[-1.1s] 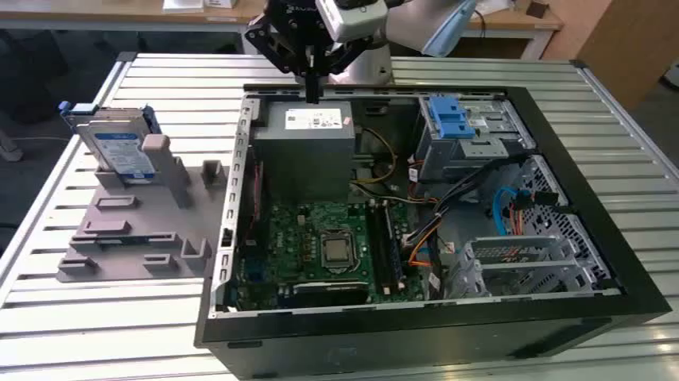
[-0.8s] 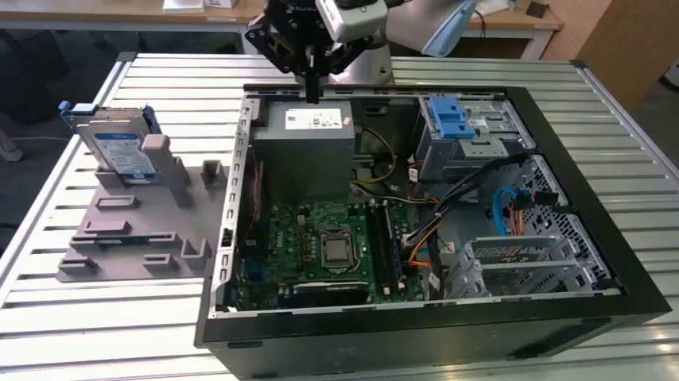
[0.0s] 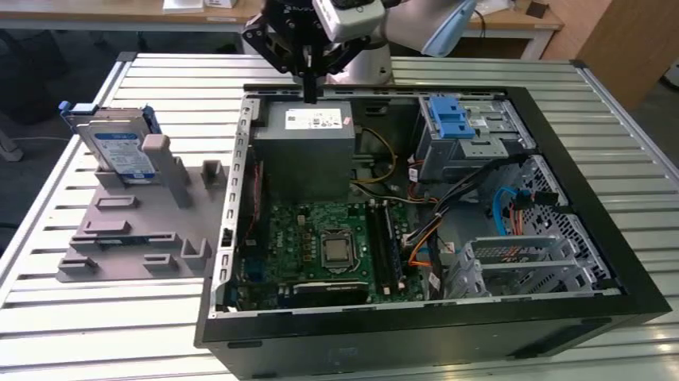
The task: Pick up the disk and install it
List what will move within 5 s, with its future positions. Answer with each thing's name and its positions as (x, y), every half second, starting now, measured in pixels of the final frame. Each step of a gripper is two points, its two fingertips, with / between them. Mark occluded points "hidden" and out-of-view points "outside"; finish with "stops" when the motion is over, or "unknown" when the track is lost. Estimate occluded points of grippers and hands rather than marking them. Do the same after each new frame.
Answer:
gripper: (314, 101)/(314, 101) (311, 101)/(310, 101) (307, 101)/(307, 101) (305, 101)/(304, 101) (302, 101)/(301, 101) (298, 101)/(298, 101) (295, 101)/(295, 101) (292, 101)/(292, 101) (290, 101)/(289, 101) (287, 102)/(286, 102) (284, 102)/(283, 102)

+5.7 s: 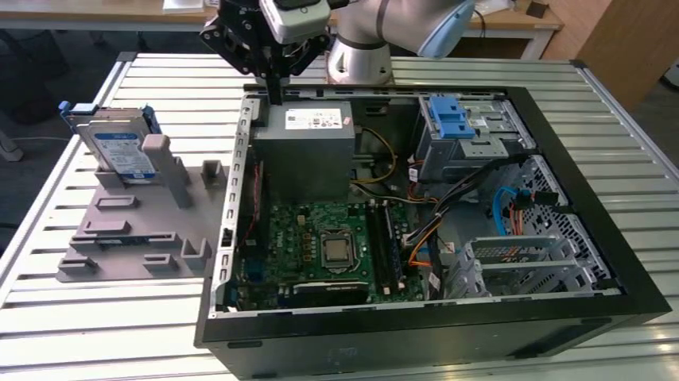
gripper: (281, 102)/(280, 102) (278, 102)/(278, 102) (276, 102)/(276, 102) (273, 103)/(273, 103) (270, 103)/(269, 103) (265, 103)/(265, 103) (260, 103)/(260, 103) (256, 103)/(255, 103) (250, 103)/(250, 103) (240, 101)/(239, 101) (229, 98)/(228, 98)

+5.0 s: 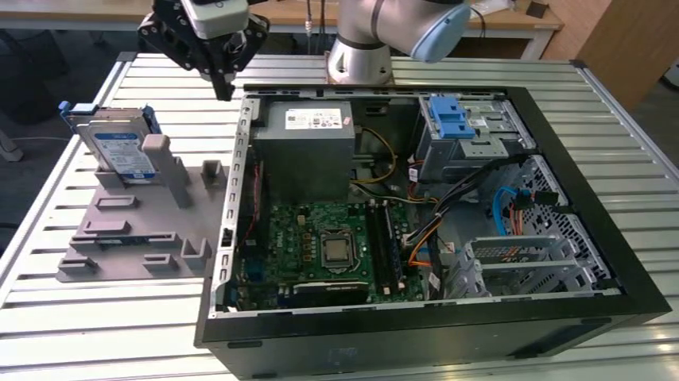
gripper: (229, 98)/(228, 98) (221, 97)/(220, 97) (214, 96)/(214, 96) (209, 96)/(208, 96) (203, 96)/(203, 96) (198, 96)/(197, 96) (193, 95)/(192, 95) (187, 95)/(186, 95) (181, 94)/(181, 94) (175, 94)/(174, 94) (167, 93)/(166, 93)

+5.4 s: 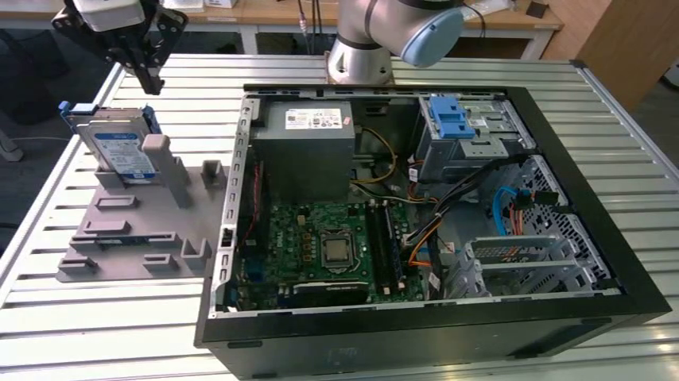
gripper: (158, 92)/(157, 92) (143, 91)/(143, 91) (134, 90)/(133, 90) (126, 90)/(125, 90) (118, 90)/(117, 90) (111, 90)/(110, 90) (103, 89)/(102, 89) (95, 87)/(95, 87) (86, 87)/(85, 87) (79, 89)/(78, 89) (74, 90)/(73, 90)

